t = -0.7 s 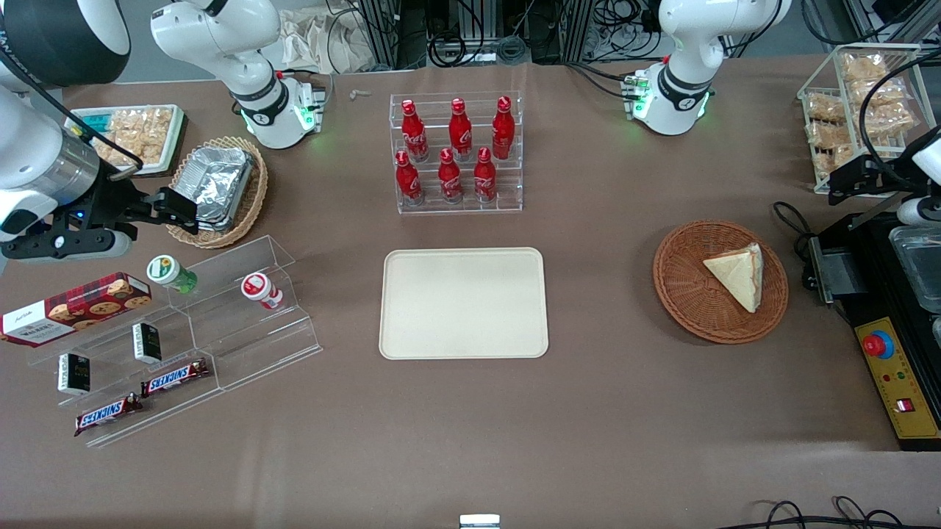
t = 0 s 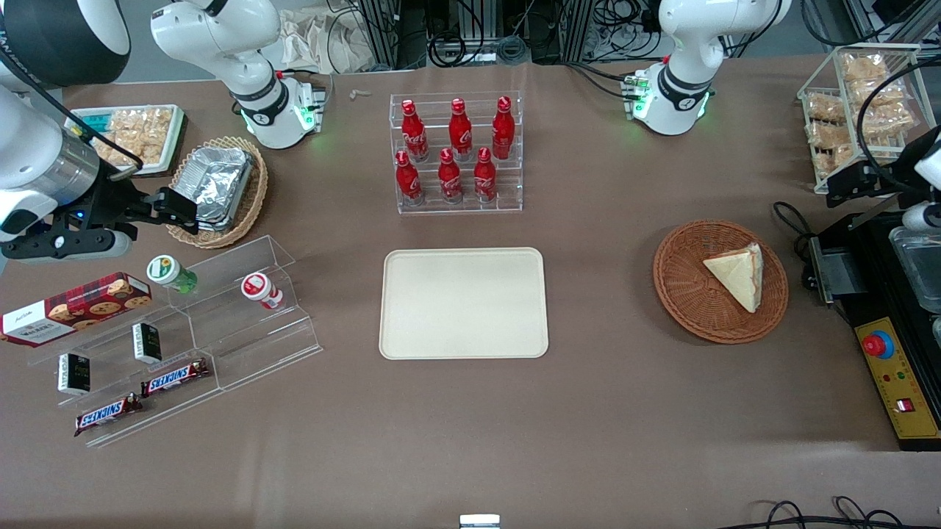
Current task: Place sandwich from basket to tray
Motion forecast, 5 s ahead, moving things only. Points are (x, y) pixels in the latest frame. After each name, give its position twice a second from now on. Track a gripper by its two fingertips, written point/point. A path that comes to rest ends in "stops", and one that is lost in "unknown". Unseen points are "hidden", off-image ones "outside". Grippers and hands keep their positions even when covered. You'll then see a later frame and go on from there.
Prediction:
triangular sandwich: (740, 273) (740, 273) (740, 273) (740, 273) (740, 273) (740, 273) (739, 276) (737, 278) (743, 269) (752, 255) (621, 259)
gripper: (829, 202)/(893, 203) (802, 241)/(853, 224) (780, 253)/(814, 228) (759, 259)/(786, 231) (749, 268)/(774, 240) (741, 271)/(764, 243) (729, 279)/(744, 256) (725, 276)/(729, 268) (750, 267)/(754, 260) (751, 243)/(759, 237) (610, 228)/(619, 226)

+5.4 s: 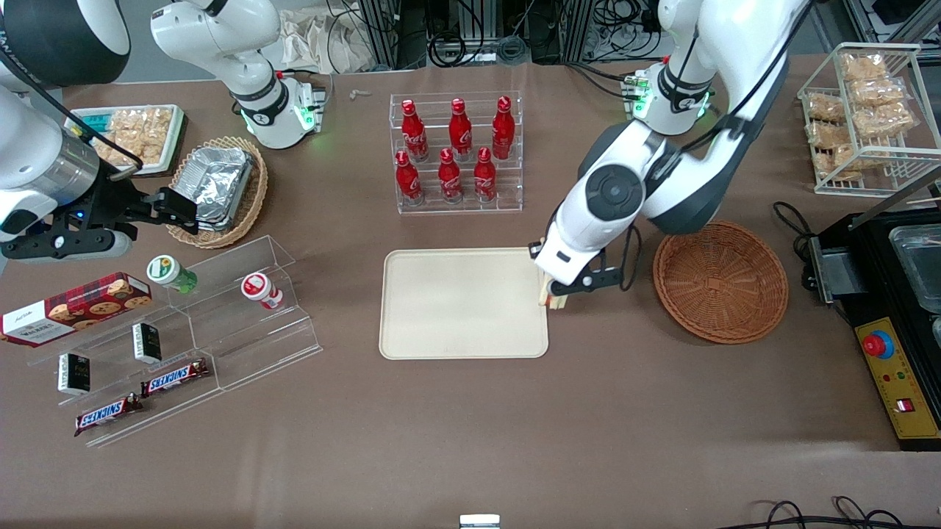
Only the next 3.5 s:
triangular sandwich: (554, 285) (532, 295) (528, 297) stops
gripper: (552, 258)/(560, 256) (531, 278)/(539, 277) (521, 286)/(530, 284) (508, 300)/(543, 291) (524, 309)/(564, 294) (609, 298)/(652, 274) (716, 252)/(767, 241) (803, 228)/(861, 232)

